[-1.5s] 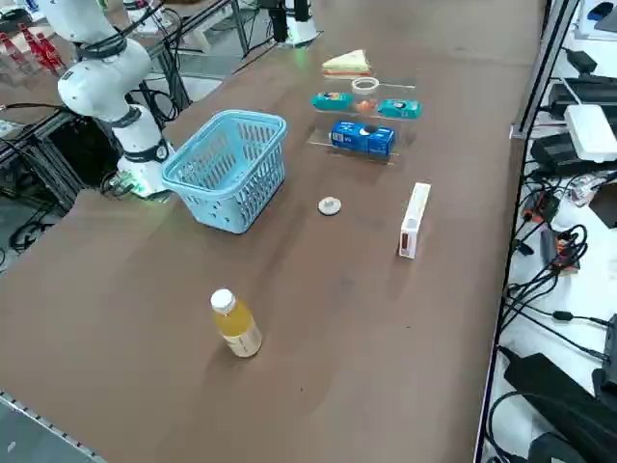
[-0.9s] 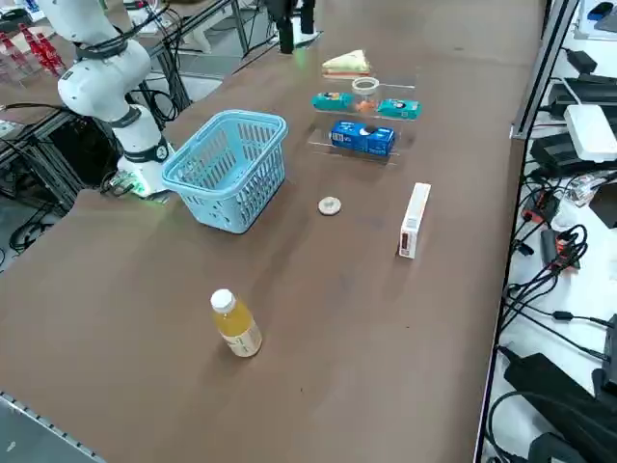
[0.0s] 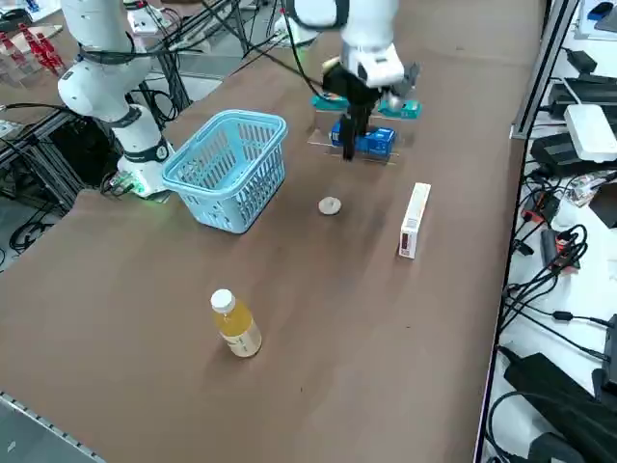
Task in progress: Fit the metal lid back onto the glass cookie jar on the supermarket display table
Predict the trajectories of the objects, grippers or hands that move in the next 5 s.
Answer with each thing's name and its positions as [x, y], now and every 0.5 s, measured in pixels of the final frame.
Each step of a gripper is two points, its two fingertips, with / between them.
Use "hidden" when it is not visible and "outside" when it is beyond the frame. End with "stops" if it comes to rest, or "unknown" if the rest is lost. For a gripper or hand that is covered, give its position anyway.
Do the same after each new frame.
round metal lid with knob: [330, 205] [330, 205] [330, 205] [330, 205] [330, 205] [330, 205] [331, 204] [332, 202] [337, 190] [353, 146] [361, 113]
black two-finger gripper: [348, 159]/[362, 135] [343, 175]/[357, 152] [338, 191]/[352, 168] [333, 207]/[347, 185] [328, 210]/[343, 188] [324, 212]/[339, 191] [325, 210]/[337, 193] [328, 207]/[337, 194] [334, 193]/[341, 184] [351, 148]/[357, 139] [356, 113]/[363, 106]

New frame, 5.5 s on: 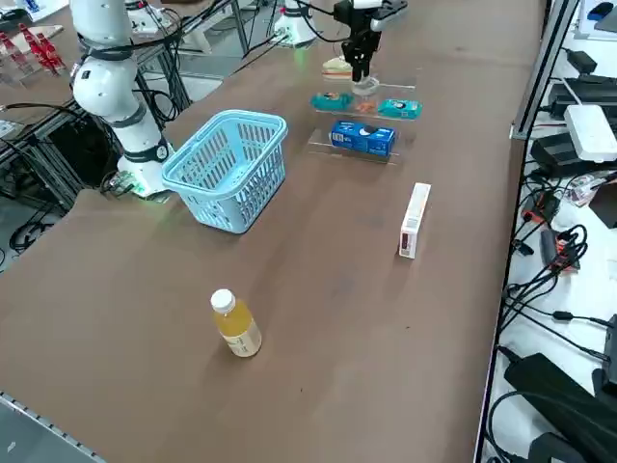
black two-finger gripper: [357, 81]/[365, 75] [359, 82]/[367, 77] [360, 83]/[369, 78] [361, 84]/[370, 78] [362, 85]/[370, 79] [362, 86]/[370, 80] [362, 87]/[370, 80] [361, 87]/[371, 80] [361, 85]/[372, 78] [361, 79]/[377, 68] [359, 66]/[378, 53]

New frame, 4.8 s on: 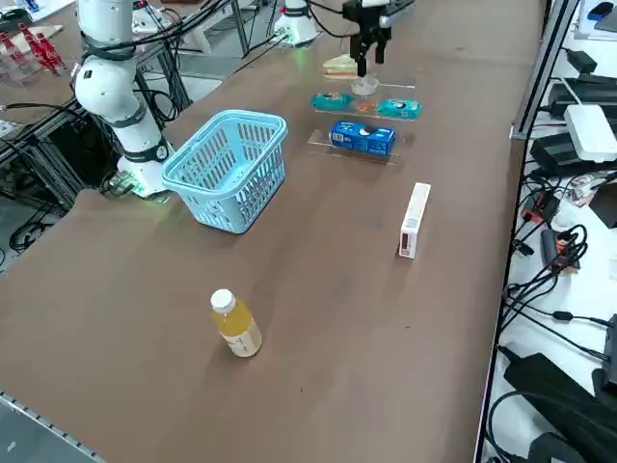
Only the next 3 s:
black two-finger gripper: [362, 76]/[380, 63] [357, 55]/[377, 42] [332, 53]/[352, 38] [307, 51]/[327, 34] [286, 39]/[307, 20] [280, 31]/[300, 12] [282, 36]/[302, 16]

